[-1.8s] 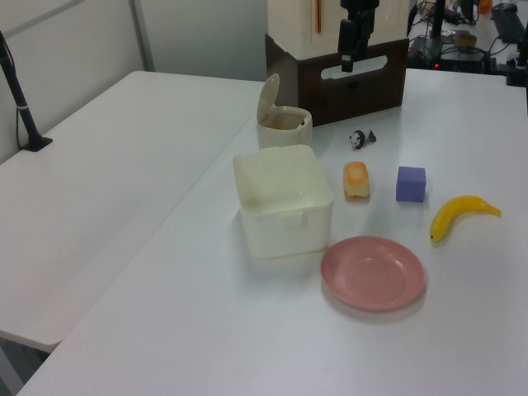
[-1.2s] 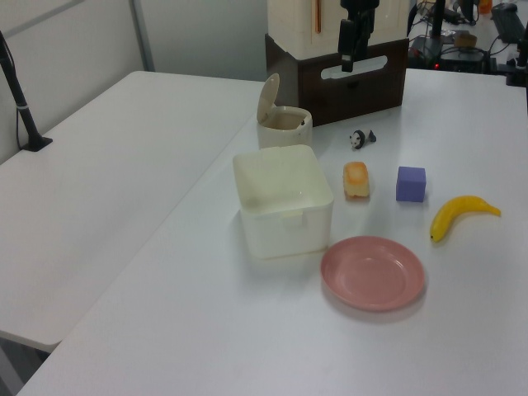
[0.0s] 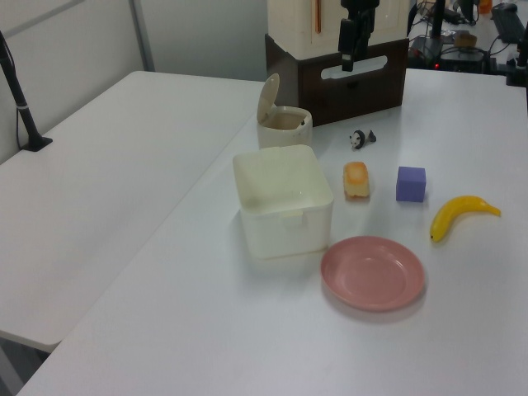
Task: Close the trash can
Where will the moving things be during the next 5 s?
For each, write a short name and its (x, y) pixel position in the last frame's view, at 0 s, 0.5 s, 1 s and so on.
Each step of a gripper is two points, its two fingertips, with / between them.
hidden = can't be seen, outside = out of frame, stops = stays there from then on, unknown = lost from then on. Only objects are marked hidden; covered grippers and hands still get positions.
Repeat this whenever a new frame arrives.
gripper: (361, 58)/(347, 70) (361, 59)/(348, 72) (361, 59)/(348, 72) (361, 59)/(348, 72) (361, 60)/(348, 73) (341, 71)/(337, 76) (286, 75)/(286, 75) (264, 63)/(264, 63) (263, 69)/(263, 69) (263, 80)/(263, 80) (278, 89)/(278, 89)

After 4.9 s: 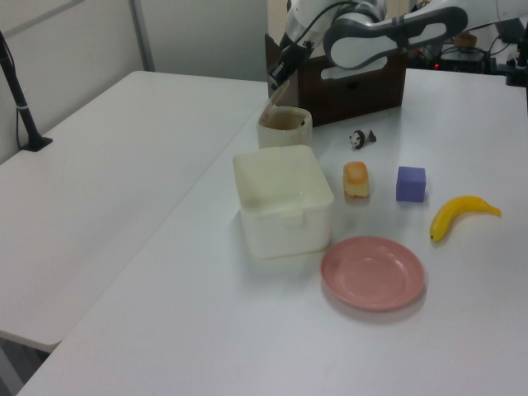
gripper: (274, 87)/(273, 88) (290, 97)/(290, 97) (299, 108)/(299, 108) (305, 119)/(304, 119) (301, 110)/(300, 111) (308, 67)/(306, 69) (353, 59)/(339, 70) (363, 56)/(344, 72) (368, 60)/(350, 75) (362, 68)/(345, 83) (362, 69)/(344, 83)

